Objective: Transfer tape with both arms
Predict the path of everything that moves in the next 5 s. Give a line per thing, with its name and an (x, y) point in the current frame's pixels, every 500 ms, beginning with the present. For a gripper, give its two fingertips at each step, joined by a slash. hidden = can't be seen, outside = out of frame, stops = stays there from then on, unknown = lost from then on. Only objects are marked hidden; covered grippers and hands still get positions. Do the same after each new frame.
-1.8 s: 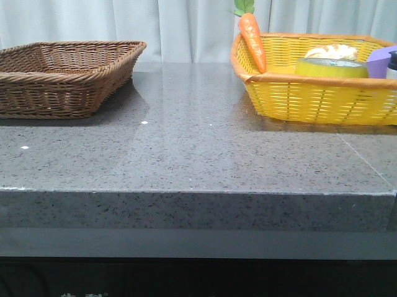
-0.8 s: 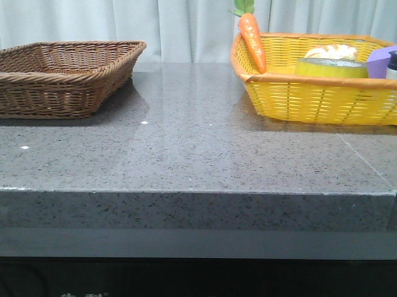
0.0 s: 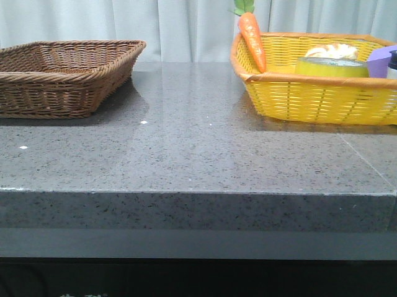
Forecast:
yellow tape roll: (332, 76) (332, 76) (332, 76) (332, 76) (332, 76) (332, 76) (334, 69) (338, 51) hidden (182, 43) (160, 129)
robot's right gripper: outside outside outside outside outside (291, 54)/(328, 54) (293, 74)/(314, 73) (300, 54)/(313, 53) outside (140, 31)/(158, 29) (119, 129)/(138, 122)

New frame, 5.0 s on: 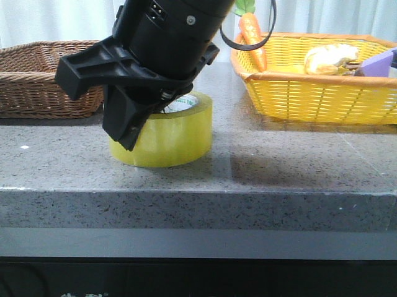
yellow tape roll: (160, 129) (159, 128) (158, 127) (158, 127) (158, 127) (158, 128) (158, 129) (158, 129) (156, 93) (149, 1) (67, 37)
robot's left gripper: outside outside outside outside outside outside (47, 57)/(94, 53) (102, 112)/(146, 109) (121, 114)/(135, 114) outside (12, 9)/(24, 9)
robot's right gripper: (119, 129)/(137, 122) (91, 28)/(131, 27) outside outside outside stops

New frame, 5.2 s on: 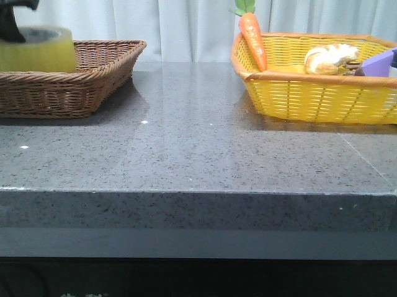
yellow tape roll: (35, 51) (36, 60) (38, 69) (38, 74) stops
robot's left gripper: (2, 44)/(13, 44) outside/(21, 42) outside outside stops

